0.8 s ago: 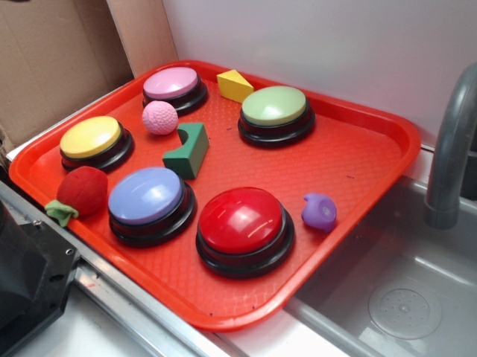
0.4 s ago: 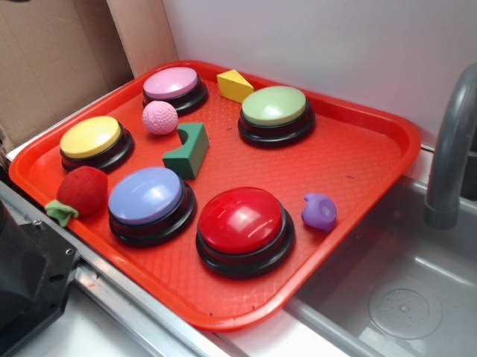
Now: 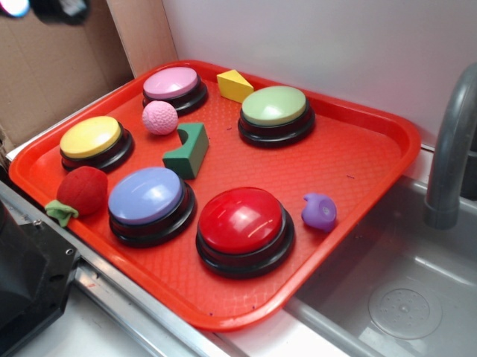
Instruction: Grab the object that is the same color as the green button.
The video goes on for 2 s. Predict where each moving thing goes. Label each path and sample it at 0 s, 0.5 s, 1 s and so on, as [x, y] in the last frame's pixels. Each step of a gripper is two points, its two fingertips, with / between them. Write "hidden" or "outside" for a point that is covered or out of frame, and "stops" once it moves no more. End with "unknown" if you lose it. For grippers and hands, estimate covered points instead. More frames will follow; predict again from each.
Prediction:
robot's right gripper: [30, 25]/[80, 29] [110, 86]/[169, 84] [171, 140]/[226, 141] [196, 165]/[236, 166] [196, 161]/[219, 163]

